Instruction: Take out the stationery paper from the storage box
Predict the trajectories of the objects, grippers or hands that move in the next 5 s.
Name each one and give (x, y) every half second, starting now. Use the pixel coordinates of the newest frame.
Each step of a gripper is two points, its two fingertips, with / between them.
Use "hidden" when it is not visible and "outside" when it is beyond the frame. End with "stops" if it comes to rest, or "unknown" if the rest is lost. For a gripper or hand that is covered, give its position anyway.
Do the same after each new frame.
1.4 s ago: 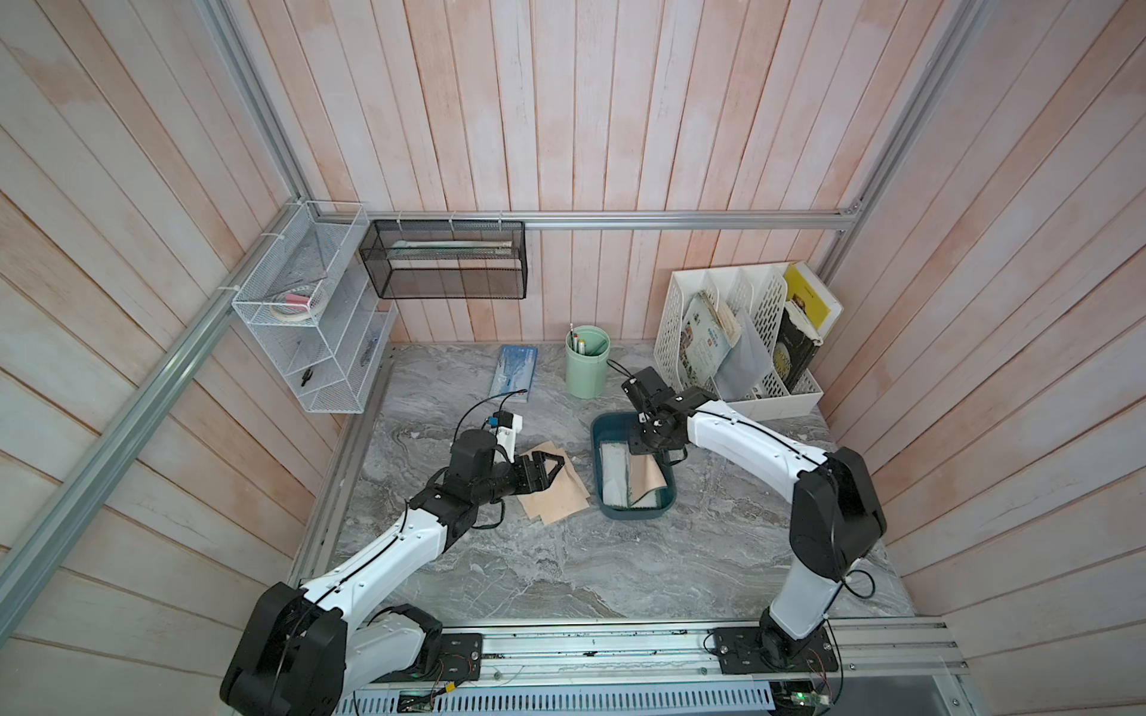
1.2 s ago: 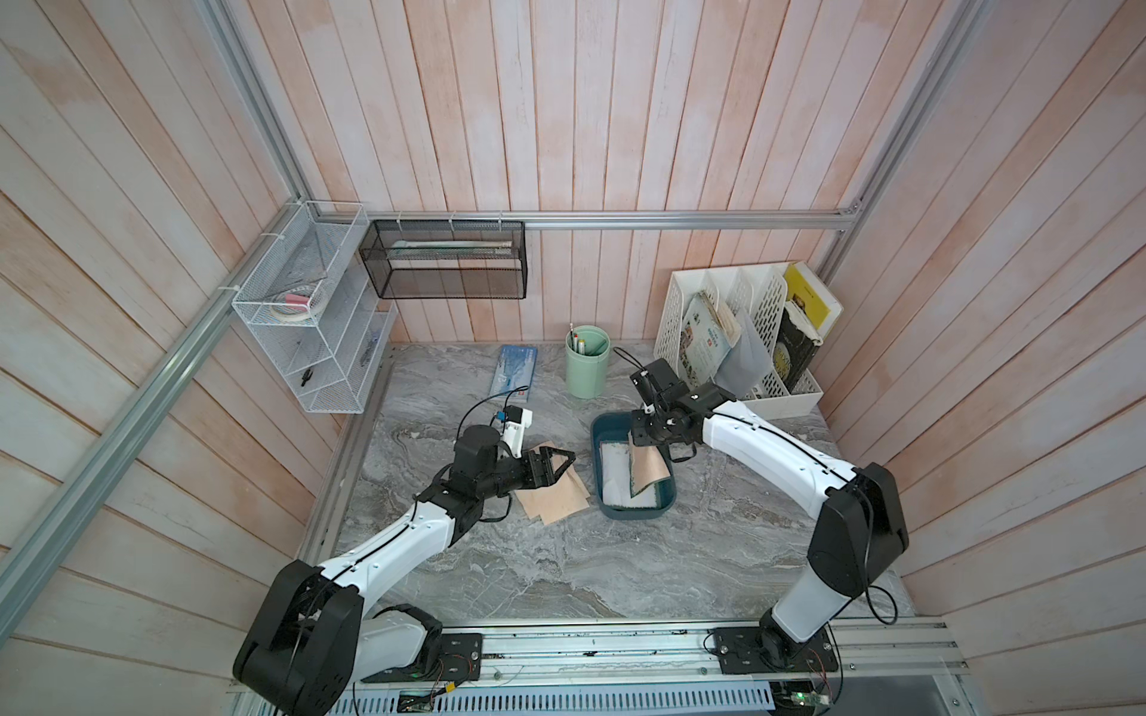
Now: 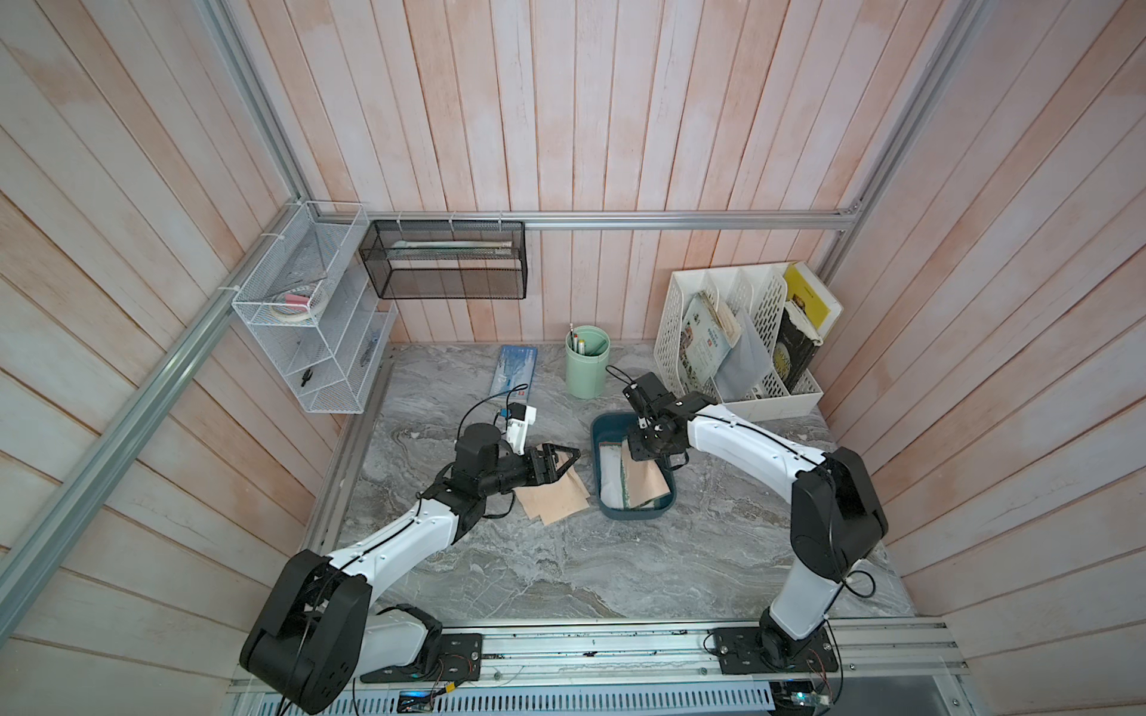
tan stationery paper: (643, 473) (648, 466) (653, 460) (656, 450) (650, 429) (641, 428) (641, 430) (632, 452) (625, 472) stops
green-bordered white paper: (639, 474) (644, 469) (648, 463) (651, 452) (645, 425) (638, 424) (639, 426) (632, 448) (628, 467) stops
robot's left gripper: (558, 456)/(579, 454) (560, 459)/(580, 455) (564, 460)/(584, 456) (592, 445)/(607, 444) (606, 440)/(617, 440) (610, 442)/(616, 443) (613, 443)/(613, 443) (604, 438)/(604, 438) (576, 430)/(576, 430) (575, 442)/(575, 442) (574, 446)/(574, 446)
robot's right gripper: (643, 449)/(647, 448) (645, 451)/(651, 450) (655, 456)/(656, 456) (662, 428)/(663, 428) (662, 409)/(664, 409) (657, 408)/(660, 409) (656, 409)/(659, 409) (656, 410)/(660, 410) (651, 420)/(656, 421) (641, 436)/(653, 438) (638, 460)/(652, 460)

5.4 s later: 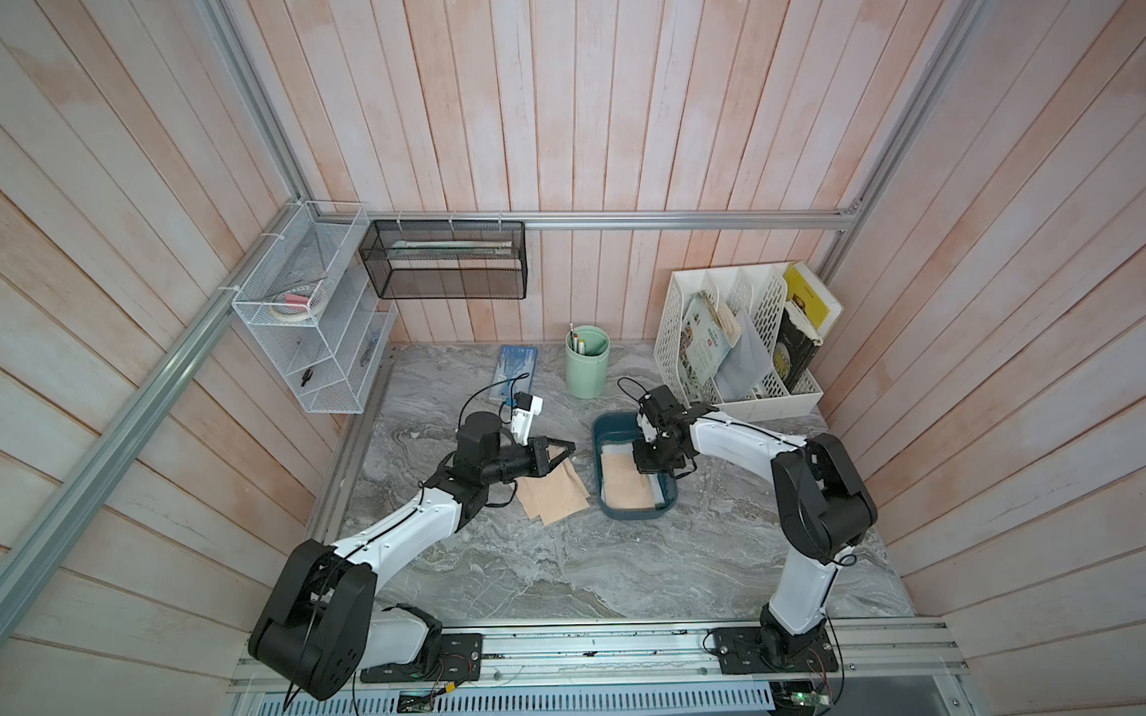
robot's right gripper: (640, 468)/(645, 467) (646, 452)/(651, 452) (638, 462)/(655, 461) (634, 468)/(649, 466) (641, 466)/(641, 466) (643, 455)/(643, 455) (634, 445)/(653, 443) (629, 456)/(647, 453) (629, 457)/(644, 455) (628, 457)/(643, 455) (627, 466)/(645, 462)

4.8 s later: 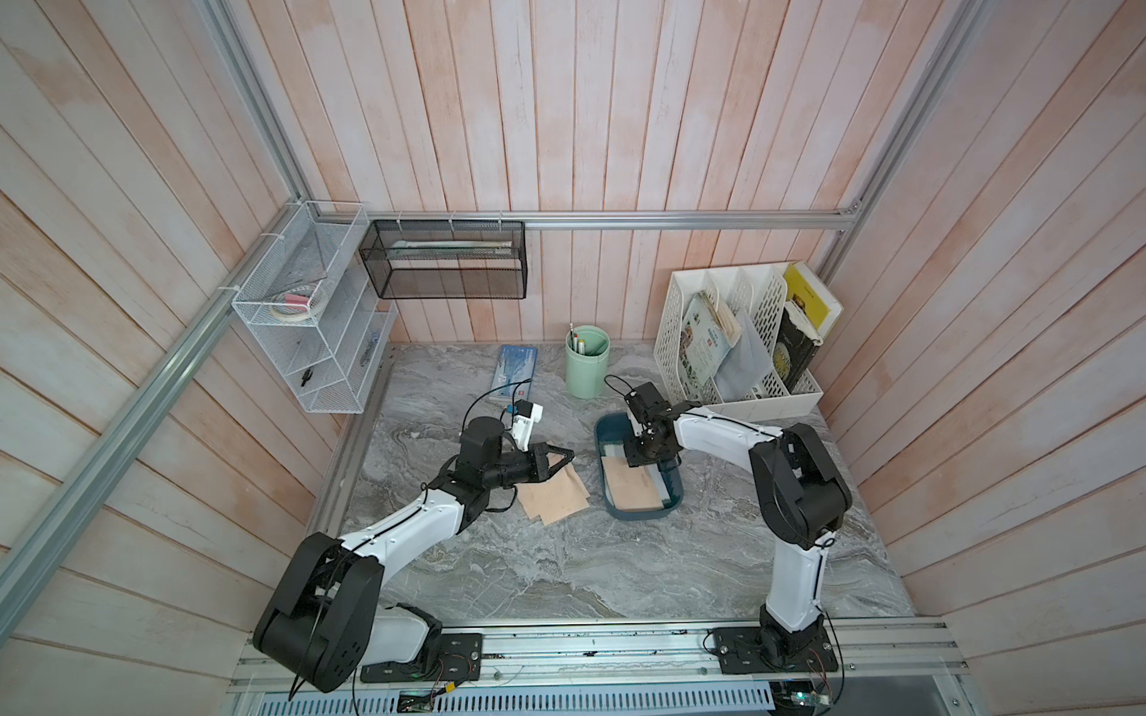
tan stationery paper: (632, 482) (633, 482) (634, 482) (633, 470) (622, 451) (578, 478) (568, 485) stops
robot's left gripper: (572, 455)/(573, 455) (572, 456)/(572, 456) (571, 461)/(571, 461) (571, 461)/(571, 461) (547, 439)/(547, 439) (517, 446)/(517, 446) stops
robot's right gripper: (628, 460)/(645, 457) (627, 467)/(644, 464) (628, 469)/(635, 468) (648, 463)/(648, 463) (623, 415)/(624, 415) (569, 450)/(577, 447) (575, 435)/(599, 425) (646, 471)/(672, 466) (643, 471)/(668, 470) (644, 465)/(651, 465) (652, 449)/(654, 449)

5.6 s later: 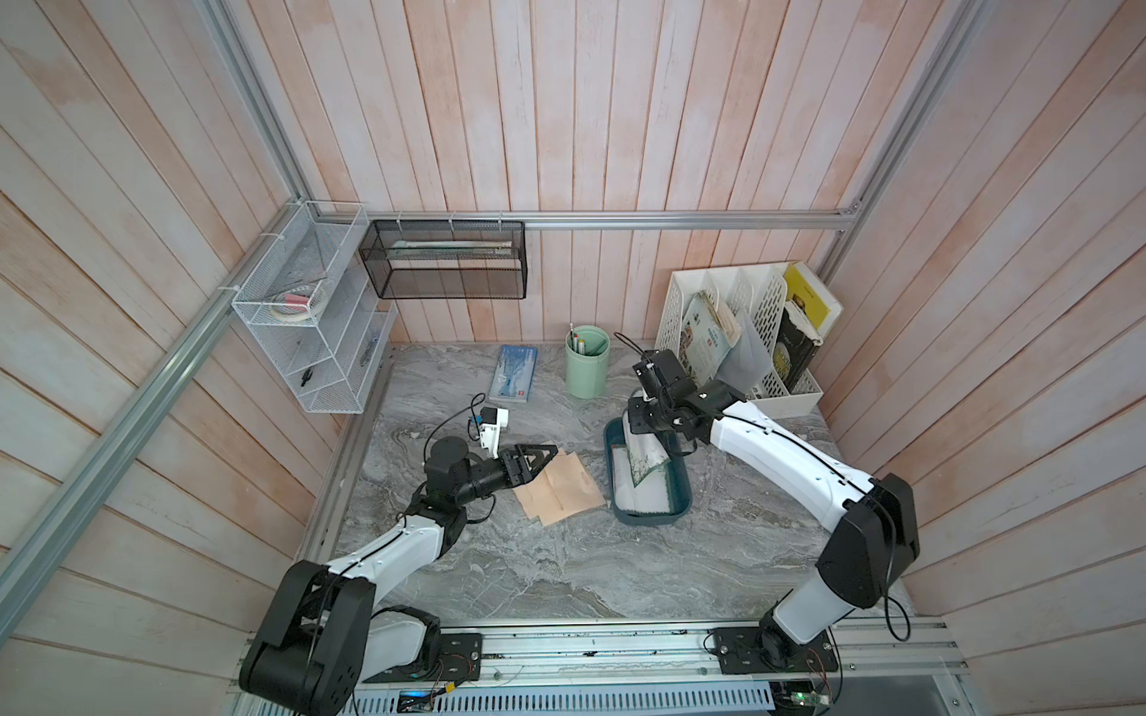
green-bordered white paper: (645, 447) (607, 406) (600, 419) (590, 425) (568, 426) (548, 467) (550, 476) (554, 481) stops
robot's left gripper: (544, 454)/(556, 450) (579, 447)/(586, 445) (586, 438)/(591, 438) (592, 437)/(592, 437) (564, 439)/(564, 439) (548, 474)/(548, 474) (547, 486)/(547, 486) (518, 492)/(543, 483) stops
robot's right gripper: (640, 414)/(642, 414) (619, 391)/(624, 390) (612, 398)/(617, 398) (610, 405)/(615, 405) (608, 408)/(627, 407) (635, 455)/(660, 452) (642, 471)/(669, 467) (641, 467)/(664, 464) (641, 465)/(653, 464) (641, 457)/(669, 454) (644, 446)/(659, 447)

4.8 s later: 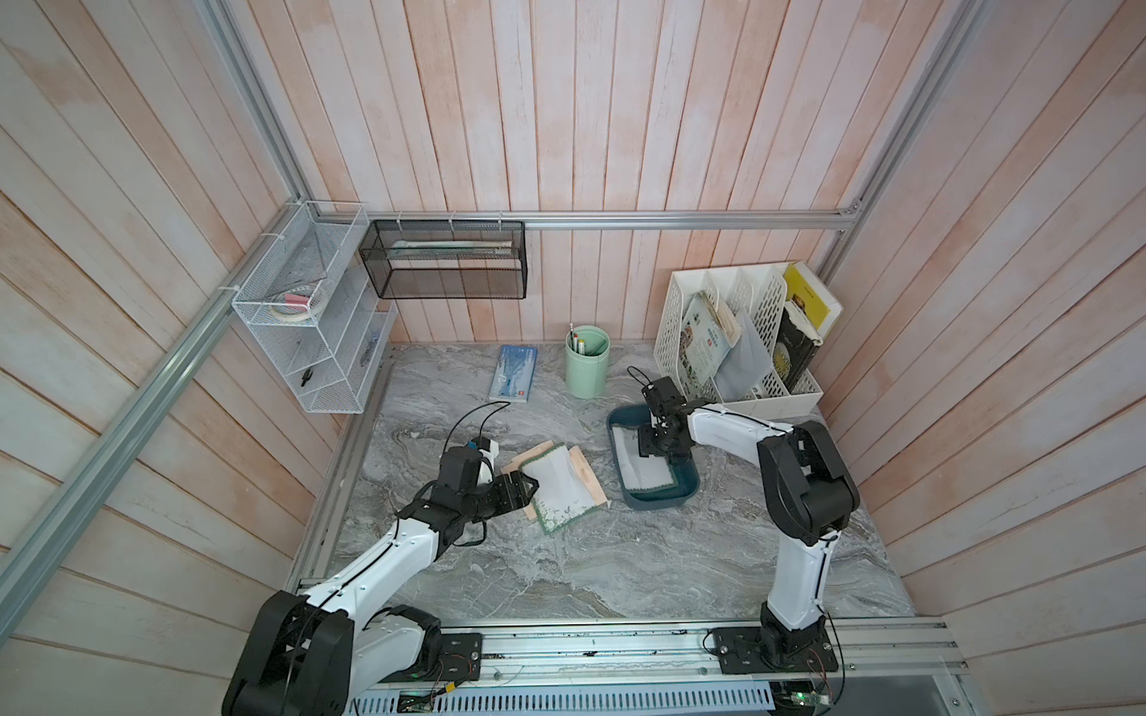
green-bordered white paper: (641, 458) (639, 456) (639, 458) (645, 464) (645, 463) (645, 462) (646, 464) (661, 451) (673, 450) (667, 458) (654, 465)
robot's left gripper: (511, 494)/(537, 485) (511, 494)/(537, 485) (512, 494)/(538, 484) (513, 496)/(539, 486) (513, 495)/(539, 485) (513, 495)/(539, 485) (513, 495)/(539, 485) (514, 484)/(540, 475) (550, 483)/(570, 481) (557, 489)/(576, 490) (537, 502)/(556, 504)
robot's right gripper: (642, 450)/(665, 450) (652, 447)/(657, 447) (649, 453)/(666, 452) (634, 440)/(666, 436) (635, 444)/(667, 441) (651, 443)/(664, 443) (660, 442)/(660, 442) (670, 424)/(671, 424) (690, 429)/(691, 429) (663, 428)/(663, 428) (653, 425)/(661, 425)

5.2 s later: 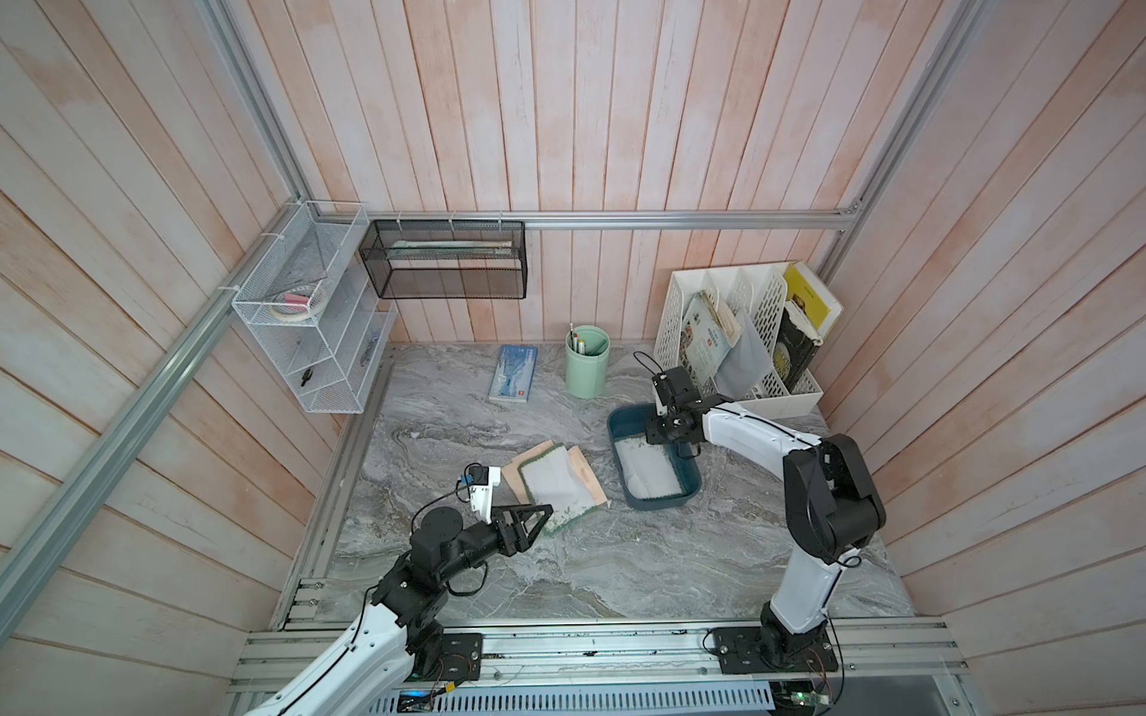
green-bordered white paper: (648, 467) (648, 466) (648, 466) (646, 472) (646, 471) (646, 473) (646, 471) (649, 469) (652, 461) (646, 442) (627, 455)
robot's left gripper: (533, 507)/(551, 510) (523, 516)/(541, 516) (528, 511)/(549, 511) (534, 500)/(557, 500) (559, 475)/(580, 475) (578, 477)/(597, 478) (577, 475)/(596, 477) (571, 477)/(591, 479) (570, 478)/(590, 479) (585, 474)/(605, 475) (613, 461)/(630, 464)
robot's right gripper: (649, 432)/(663, 432) (651, 447)/(664, 446) (657, 444)/(657, 444) (659, 430)/(659, 430) (676, 421)/(676, 421) (654, 448)/(666, 447) (651, 460)/(662, 458) (654, 453)/(654, 453) (667, 432)/(667, 432) (655, 422)/(656, 422) (631, 432)/(631, 432)

